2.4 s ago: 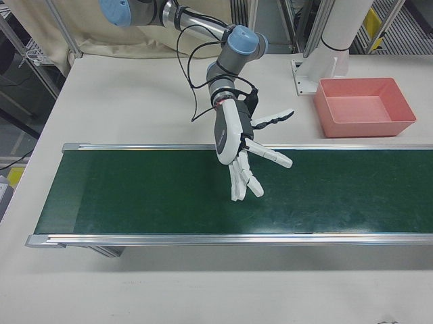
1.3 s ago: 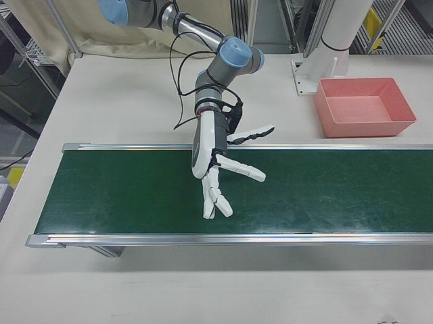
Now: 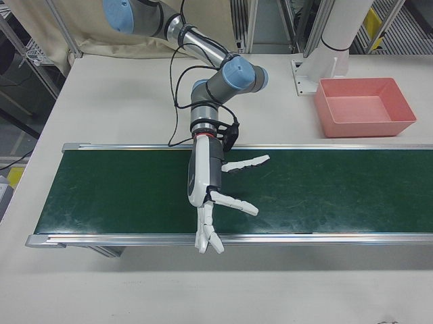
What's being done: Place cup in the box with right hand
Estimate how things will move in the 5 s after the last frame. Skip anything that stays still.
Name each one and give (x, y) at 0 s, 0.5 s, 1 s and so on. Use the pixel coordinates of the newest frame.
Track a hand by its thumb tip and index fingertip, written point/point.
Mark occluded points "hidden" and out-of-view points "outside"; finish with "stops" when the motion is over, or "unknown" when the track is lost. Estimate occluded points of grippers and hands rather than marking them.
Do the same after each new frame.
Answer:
blue plastic cup: hidden hidden hidden hidden hidden hidden hidden (419, 190) (396, 190) (371, 190) (346, 190)
white five-fingered robot hand: (269, 157)/(256, 213) (278, 159)/(267, 218) (287, 162)/(278, 223) (297, 164)/(289, 228) (296, 163)/(290, 227) (297, 162)/(291, 226) stops

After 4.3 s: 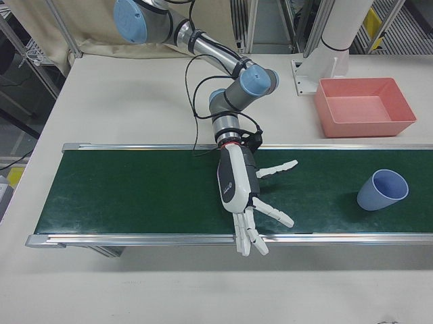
blue plastic cup: (382, 190) (357, 190) (331, 190) (305, 190) (285, 190) (283, 190) (290, 182) (329, 136) (352, 111) (373, 88) (386, 74)
white five-fingered robot hand: (297, 162)/(292, 225) (297, 162)/(293, 224) (298, 162)/(294, 224) (299, 162)/(295, 223) (300, 162)/(295, 222) (299, 167)/(292, 220) (306, 161)/(299, 208) (342, 112)/(347, 159) (359, 91)/(369, 131) (375, 72)/(390, 104) (385, 63)/(403, 92)

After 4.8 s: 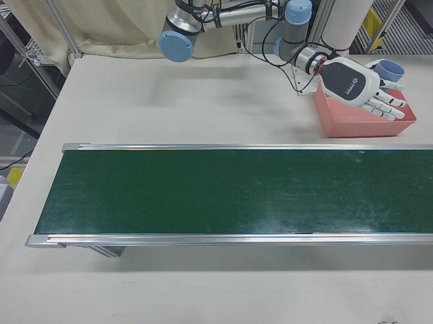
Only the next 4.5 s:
blue plastic cup: (386, 74) hidden hidden hidden hidden hidden (333, 100) (330, 101) stops
white five-fingered robot hand: (384, 61)/(403, 88) (386, 65)/(405, 96) (389, 70)/(407, 104) (388, 72)/(409, 110) (376, 70)/(403, 113) (349, 87)/(370, 132) (299, 106)/(309, 157) (221, 130)/(216, 190) (148, 130)/(132, 192) (88, 128)/(64, 192)

